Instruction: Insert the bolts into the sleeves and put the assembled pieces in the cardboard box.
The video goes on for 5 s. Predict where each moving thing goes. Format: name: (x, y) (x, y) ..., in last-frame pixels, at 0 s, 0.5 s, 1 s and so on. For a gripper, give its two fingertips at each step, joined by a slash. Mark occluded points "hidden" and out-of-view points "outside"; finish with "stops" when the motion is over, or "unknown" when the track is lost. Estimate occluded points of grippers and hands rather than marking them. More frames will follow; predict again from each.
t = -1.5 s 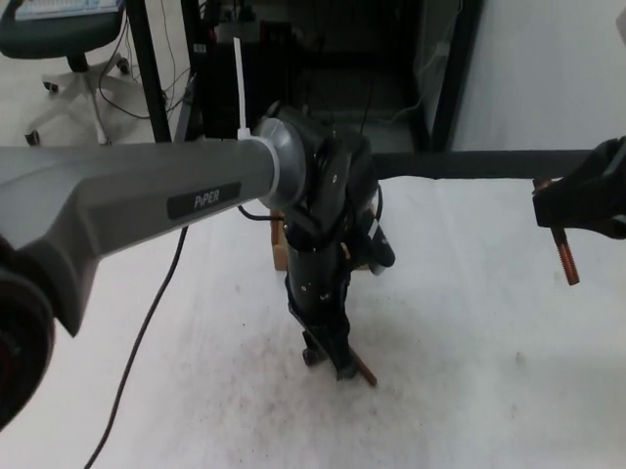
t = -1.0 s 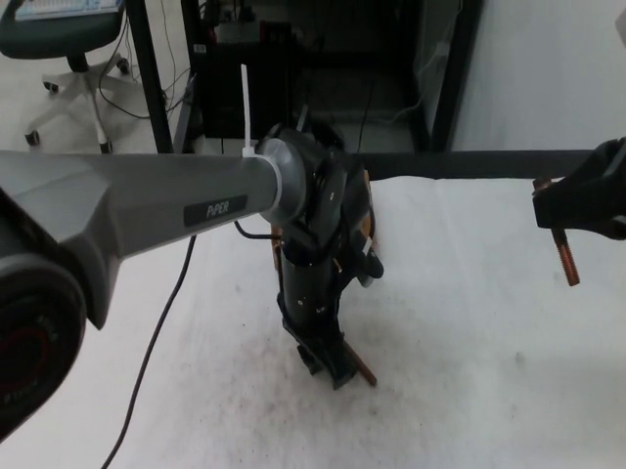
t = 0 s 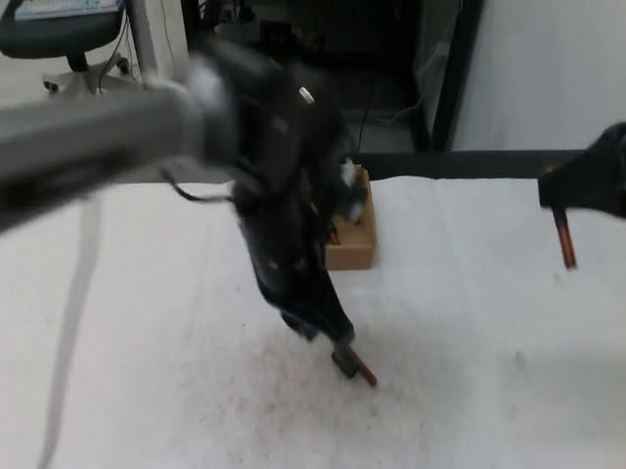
copper-colored bolt: (560, 217) (461, 150) (362, 82) (294, 47) (273, 61) (266, 54) (253, 75) (251, 83) (252, 85) (252, 84) (254, 106)
black sleeve: (293, 320) (293, 264) (293, 208) (285, 171) (265, 161) (272, 171) (277, 179) (264, 173) (267, 174) (264, 155) (262, 149)
left gripper: (309, 338)/(295, 318) (309, 286)/(294, 262) (308, 234)/(292, 206) (300, 197)/(282, 168) (280, 184)/(262, 158) (287, 193)/(269, 167) (291, 202)/(274, 175) (279, 191)/(261, 167) (282, 194)/(264, 168) (280, 177)/(261, 152) (278, 172)/(259, 148)
right gripper: (543, 197)/(541, 181) (445, 126)/(445, 111) (347, 55)/(349, 42) (279, 17)/(282, 3) (256, 29)/(259, 12) (246, 28)/(248, 8) (238, 57)/(241, 27) (236, 62)/(239, 32) (236, 64)/(239, 34) (236, 63)/(239, 33) (235, 91)/(239, 58)

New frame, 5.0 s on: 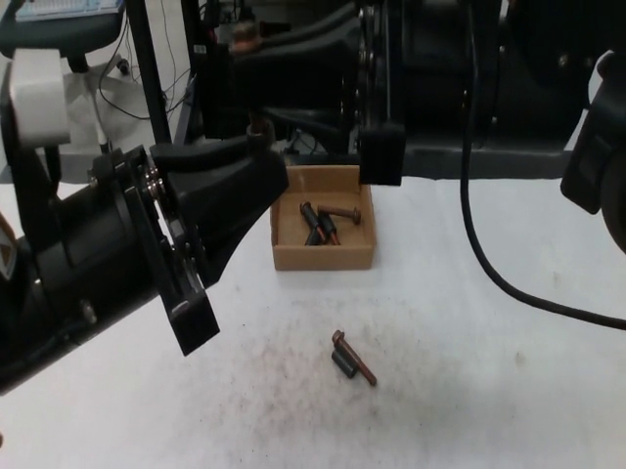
copper-colored bolt: (254, 106) (253, 146) (252, 187) (279, 186) (311, 156) (314, 186) (294, 215) (282, 223) stops
black sleeve: (262, 149) (257, 161) (251, 173) (279, 170) (311, 146) (314, 178) (295, 210) (283, 219) stops
left gripper: (278, 172)/(259, 148) (271, 181)/(253, 157) (264, 191)/(246, 167) (289, 182)/(276, 164) (318, 152)/(305, 143) (323, 180)/(305, 174) (320, 194)/(298, 187) (281, 188)/(260, 177) (228, 283)/(215, 269) (191, 310)/(182, 293) (168, 310)/(160, 290)
right gripper: (235, 91)/(239, 58) (234, 68)/(240, 34) (233, 46)/(240, 11) (309, 12)/(315, 1) (466, 82)/(468, 63) (514, 159)/(514, 138) (522, 192)/(522, 173) (513, 208)/(512, 189) (454, 260)/(449, 243) (398, 306)/(391, 290) (364, 324)/(363, 308)

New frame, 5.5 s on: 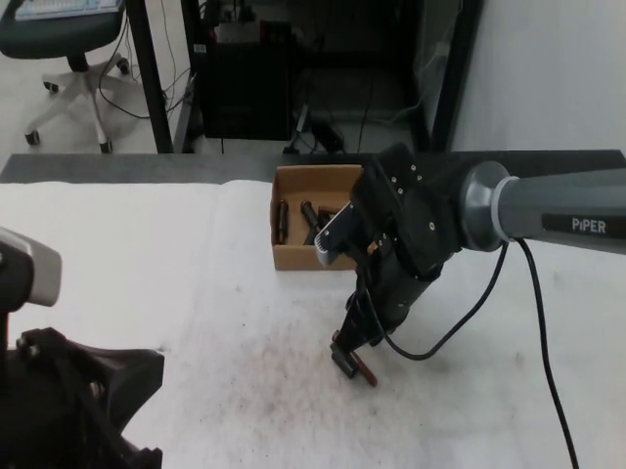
black sleeve: (343, 363) (343, 363) (343, 363) (343, 363) (343, 363) (343, 363) (343, 363) (343, 363) (341, 359) (339, 353) (339, 351)
right gripper: (343, 347)/(357, 335) (343, 349)/(357, 337) (341, 349)/(355, 338) (339, 350)/(354, 339) (338, 337)/(352, 327) (337, 317)/(351, 306) (332, 323)/(348, 311) (336, 349)/(354, 335) (336, 357)/(355, 342) (335, 351)/(353, 337) (336, 344)/(352, 332)

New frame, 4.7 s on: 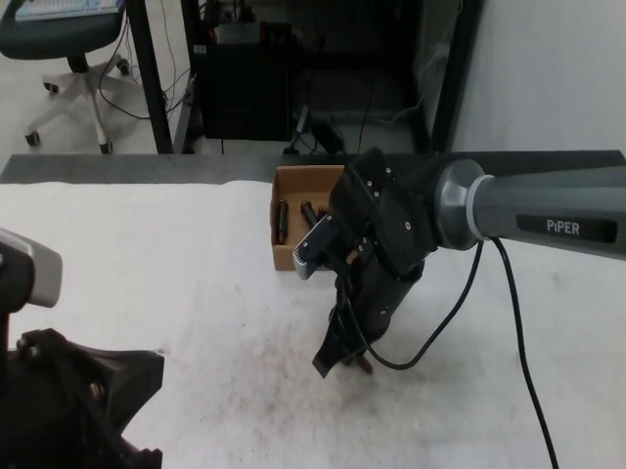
copper-colored bolt: (351, 346) (351, 346) (351, 346) (351, 346) (351, 346) (351, 346) (351, 345) (350, 342) (364, 323) (438, 243) (511, 163)
left gripper: (160, 377)/(154, 357) (160, 377)/(154, 357) (160, 377)/(154, 357) (160, 381)/(153, 360) (158, 386)/(152, 366) (158, 390)/(152, 369) (158, 390)/(152, 369) (158, 390)/(152, 369) (172, 386)/(164, 365) (247, 365)/(228, 344) (321, 344)/(292, 322)
right gripper: (335, 349)/(352, 336) (336, 341)/(352, 329) (337, 333)/(352, 322) (338, 334)/(353, 323) (338, 341)/(354, 329) (338, 345)/(354, 334) (337, 345)/(353, 334) (337, 341)/(350, 331) (351, 321)/(362, 311) (423, 238)/(432, 222) (495, 155)/(502, 134)

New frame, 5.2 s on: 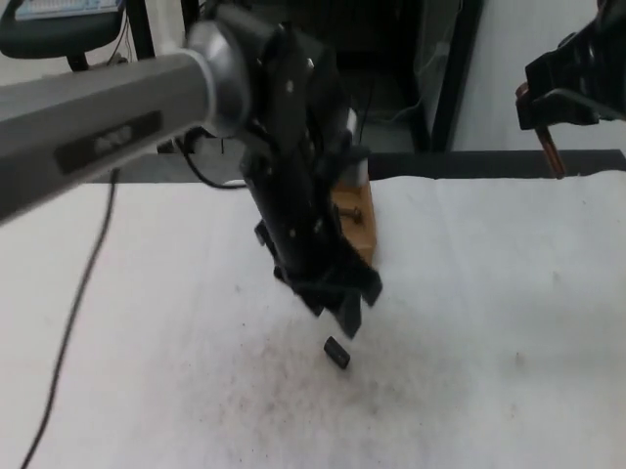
black sleeve: (337, 354) (337, 354) (337, 354) (337, 354) (337, 357) hidden hidden hidden (335, 412) stops
left gripper: (351, 335)/(318, 314) (353, 353)/(323, 331) (354, 371)/(328, 348) (354, 387)/(327, 354) (343, 378)/(331, 359) (337, 400)/(332, 377) (330, 412)/(331, 388) (335, 415)/(331, 382) (346, 404)/(321, 373) (351, 406)/(318, 388) (355, 411)/(317, 410)
right gripper: (523, 121)/(530, 99) (525, 128)/(531, 105) (526, 135)/(531, 111) stops

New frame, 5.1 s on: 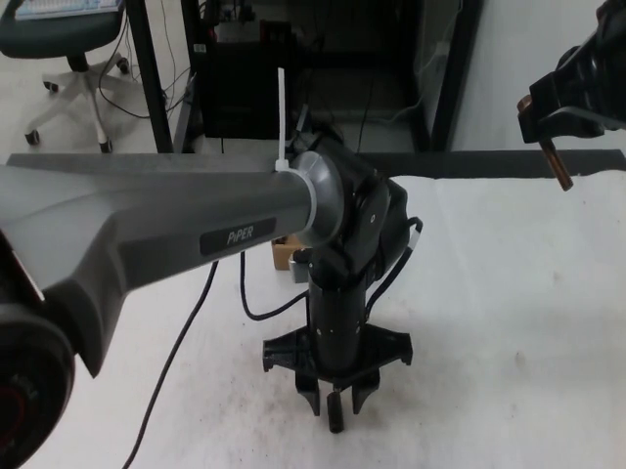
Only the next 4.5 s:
copper-colored bolt: (545, 143) (545, 143) (545, 143) (545, 143) (565, 137) (573, 104) (514, 83) (398, 58) (292, 32) (282, 51)
black sleeve: (335, 412) (335, 412) (335, 412) (335, 412) (331, 382) hidden (307, 291) (305, 262) (303, 213) (301, 176)
left gripper: (356, 412)/(317, 414) (355, 419)/(318, 423) (349, 424)/(323, 427) (345, 427)/(327, 429) (340, 394)/(324, 394) (339, 271)/(321, 270) (325, 270)/(311, 253) (314, 289)/(302, 259) (314, 247)/(299, 215) (314, 210)/(296, 181)
right gripper: (526, 135)/(531, 111) (526, 135)/(531, 111) (526, 135)/(531, 111) (526, 135)/(531, 111) (547, 128)/(553, 106) (558, 92)/(561, 72) (496, 68)/(498, 47) (379, 38)/(382, 25) (270, 2)/(273, 0) (251, 10)/(256, 0)

